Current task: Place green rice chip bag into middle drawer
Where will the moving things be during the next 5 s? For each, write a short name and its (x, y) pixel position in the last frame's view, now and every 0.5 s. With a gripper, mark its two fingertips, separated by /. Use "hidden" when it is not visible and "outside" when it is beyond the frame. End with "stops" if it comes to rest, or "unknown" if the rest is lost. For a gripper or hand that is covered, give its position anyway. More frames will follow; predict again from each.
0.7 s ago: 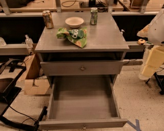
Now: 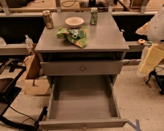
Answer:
robot gripper: (140, 75)/(136, 32) (123, 61)/(126, 23) (102, 42)/(111, 9) (100, 38)/(111, 5) (89, 36)/(99, 6) (74, 36)/(84, 9) (66, 39)/(73, 16) (62, 41)/(66, 23) (62, 42)/(66, 28) (62, 42)/(65, 32) (62, 41)/(64, 33)

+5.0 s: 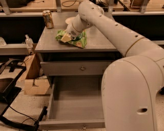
green rice chip bag: (73, 38) (74, 37) (75, 41) (76, 48) (77, 54) (80, 65) (82, 75) (84, 84) (83, 90) (82, 94) (81, 94)
robot gripper: (62, 41)/(64, 33) (63, 38)/(66, 31) (64, 40)/(67, 33) (65, 46)/(68, 38) (66, 51)/(70, 42) (70, 62)/(75, 53) (74, 72)/(79, 64) (78, 81)/(83, 74) (78, 87)/(82, 81) (77, 91)/(82, 85) (76, 91)/(81, 86)

